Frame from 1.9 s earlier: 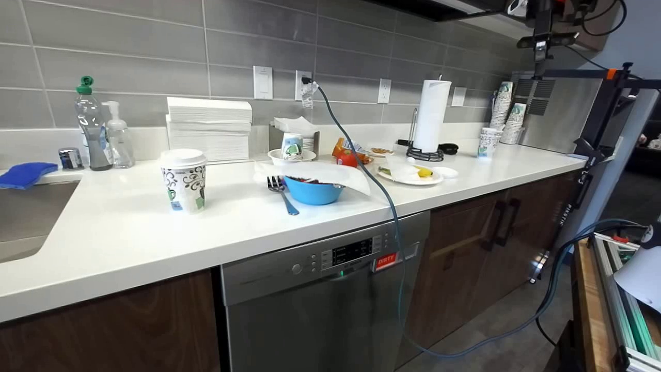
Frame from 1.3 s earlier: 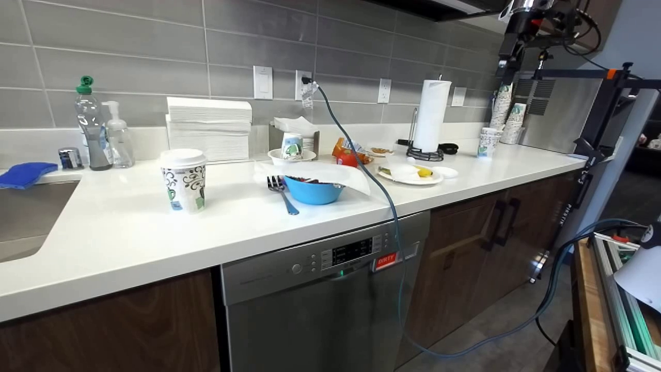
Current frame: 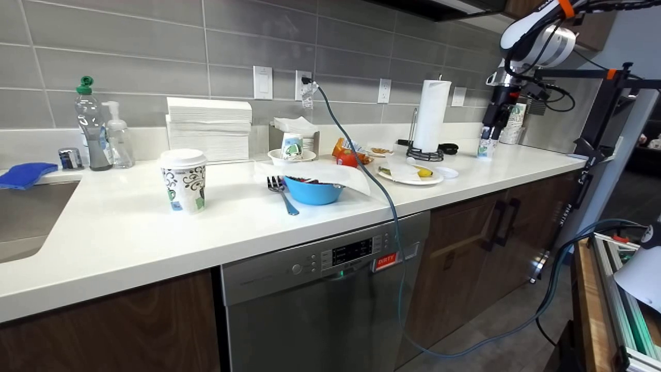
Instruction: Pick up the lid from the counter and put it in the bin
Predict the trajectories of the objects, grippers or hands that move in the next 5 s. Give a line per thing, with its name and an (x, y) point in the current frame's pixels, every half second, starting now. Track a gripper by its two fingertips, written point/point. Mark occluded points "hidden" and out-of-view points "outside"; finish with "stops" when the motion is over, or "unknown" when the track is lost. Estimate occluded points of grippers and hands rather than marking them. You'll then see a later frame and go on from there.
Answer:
white plastic cup lid: (446, 173) (446, 173) (446, 173) (446, 173) (459, 175) (484, 179) (498, 185) (506, 190) (511, 209) (500, 230) (484, 231)
gripper: (494, 140)/(486, 140) (474, 153)/(466, 156) (462, 169)/(457, 172) (455, 172)/(451, 173) (453, 174)/(451, 174) (480, 177)/(480, 177) (512, 189)/(512, 189) (518, 197)/(517, 197) (518, 210)/(518, 210) (513, 234)/(512, 234) (493, 234)/(492, 234)

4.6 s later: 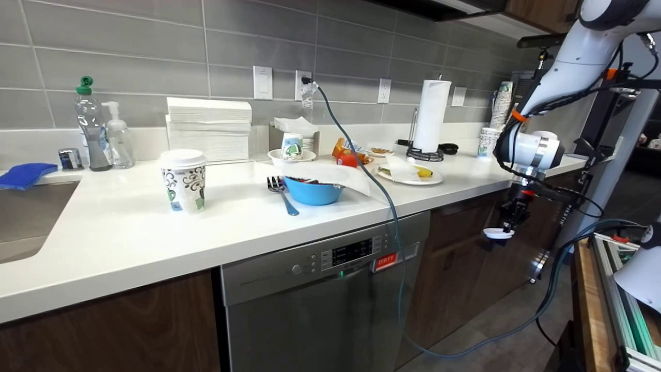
white plastic cup lid: (498, 234) (481, 230) (471, 231) (466, 231) (463, 231) (462, 232) (460, 233) (458, 234) stops
gripper: (508, 234)/(507, 234) (490, 233)/(489, 233) (480, 233)/(480, 232) (473, 233)/(472, 233) (472, 234)/(472, 234) (473, 236)/(473, 235) (469, 243)/(468, 242) (468, 242)/(467, 242) (467, 242)/(467, 242) (471, 245)/(465, 239) (476, 247)/(465, 238)

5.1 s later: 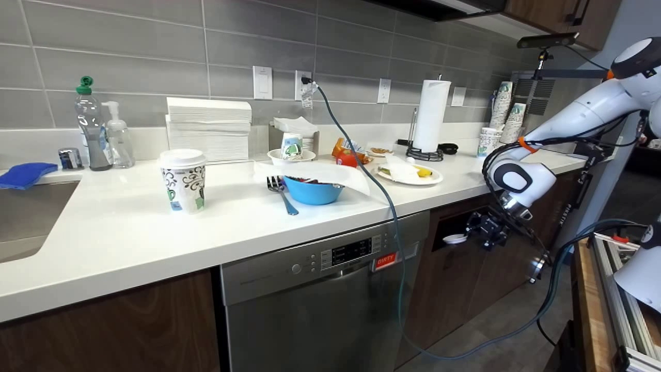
gripper: (478, 248)/(465, 238) (488, 250)/(467, 235) (488, 250)/(467, 235) (487, 250)/(467, 235) (483, 252)/(464, 238) (498, 259)/(480, 246) (504, 257)/(486, 247) (510, 241)/(491, 239) (519, 222)/(500, 223) (518, 221)/(501, 227) (510, 228)/(489, 233)

